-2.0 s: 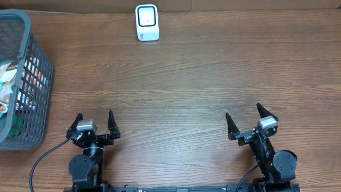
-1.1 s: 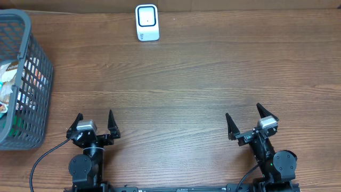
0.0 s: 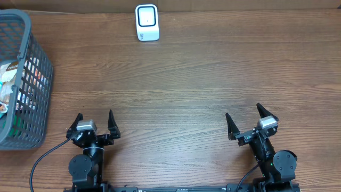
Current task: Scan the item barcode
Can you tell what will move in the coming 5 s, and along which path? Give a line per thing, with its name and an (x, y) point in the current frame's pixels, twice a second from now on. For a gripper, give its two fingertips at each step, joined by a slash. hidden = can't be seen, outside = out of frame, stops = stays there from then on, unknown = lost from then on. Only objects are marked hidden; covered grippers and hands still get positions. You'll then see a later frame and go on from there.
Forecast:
robot's left gripper: (81, 114)/(110, 111) (81, 114)/(110, 111) (81, 114)/(110, 111) (81, 114)/(110, 111) (81, 114)/(110, 111) (81, 114)/(110, 111) (86, 111)/(116, 111) (70, 73)/(107, 71) (61, 52)/(95, 43) outside outside

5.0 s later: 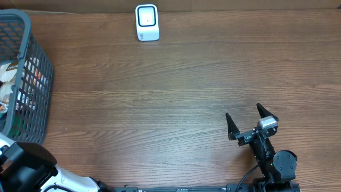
jar with green lid: (14, 125) (14, 125) hidden hidden hidden hidden (133, 46) (186, 87) (193, 87) stops
robot's left gripper: outside outside/(5, 105) outside/(13, 110) (7, 133)/(18, 117) outside outside (122, 45)/(140, 42) (179, 81)/(193, 83) (183, 81)/(201, 85) (179, 75)/(201, 79) (39, 23)/(72, 5)

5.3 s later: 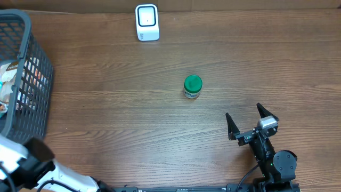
beige and brown snack pouch: (14, 84) (14, 84) (14, 84) (14, 84) (14, 77) hidden hidden (147, 72) (170, 84) stops
robot's left gripper: outside outside (6, 118)/(11, 92) (8, 106)/(14, 82) (21, 86)/(21, 86) outside (32, 39)/(32, 39) (147, 76)/(147, 76) (160, 98)/(173, 93) (135, 60)/(155, 54) outside

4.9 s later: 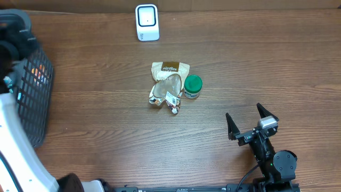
teal wipes packet: (5, 102) (5, 102) (5, 102) (5, 102) (4, 81) (19, 56) (63, 71) (107, 86) (133, 95) stops
robot's left gripper: outside/(26, 34) outside outside/(15, 79) (1, 94)/(2, 93) outside (65, 50)/(66, 50) (133, 80)/(134, 80) (125, 69)/(145, 70) outside/(27, 23) outside (18, 75)/(29, 62)

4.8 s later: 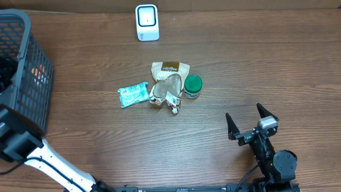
small orange tissue pack: (39, 75) (39, 75) (39, 75) (67, 76) (96, 77) (125, 78) stops
robot's left gripper: (5, 76)/(17, 61) (29, 79)/(38, 69) (34, 78)/(35, 77) outside (101, 56)/(102, 56) (120, 78)/(122, 77) (111, 79)/(126, 71) (58, 30)/(80, 21) outside outside outside/(3, 70)

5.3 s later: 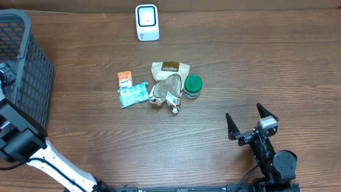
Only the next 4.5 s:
small teal tissue pack: hidden hidden hidden (3, 82) hidden hidden hidden hidden (63, 48) (97, 90)
robot's left gripper: outside/(3, 71) outside/(3, 73) outside/(1, 83) outside outside outside/(3, 72) outside outside (68, 55)/(69, 55) (98, 85)/(98, 85)

